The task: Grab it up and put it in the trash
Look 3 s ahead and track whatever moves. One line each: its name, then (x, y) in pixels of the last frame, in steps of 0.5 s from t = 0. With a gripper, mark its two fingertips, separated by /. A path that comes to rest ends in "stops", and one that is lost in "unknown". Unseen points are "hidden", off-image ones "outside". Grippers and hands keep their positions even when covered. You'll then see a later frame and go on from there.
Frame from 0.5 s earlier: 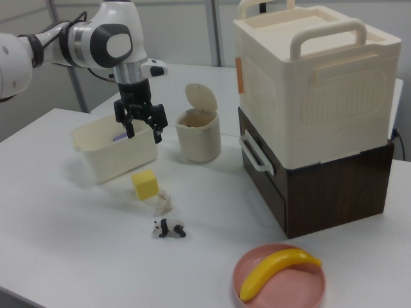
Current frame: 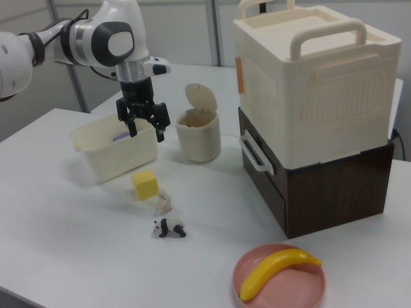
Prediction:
crumpled white paper: (163, 202) (163, 202) (163, 202) (165, 187) (167, 168) hidden hidden
black robot gripper: (134, 135)/(161, 141) (140, 162)/(166, 165) (146, 188)/(172, 190) (155, 186)/(172, 187) (167, 164)/(173, 165) (180, 140)/(186, 143) (193, 116)/(199, 120)

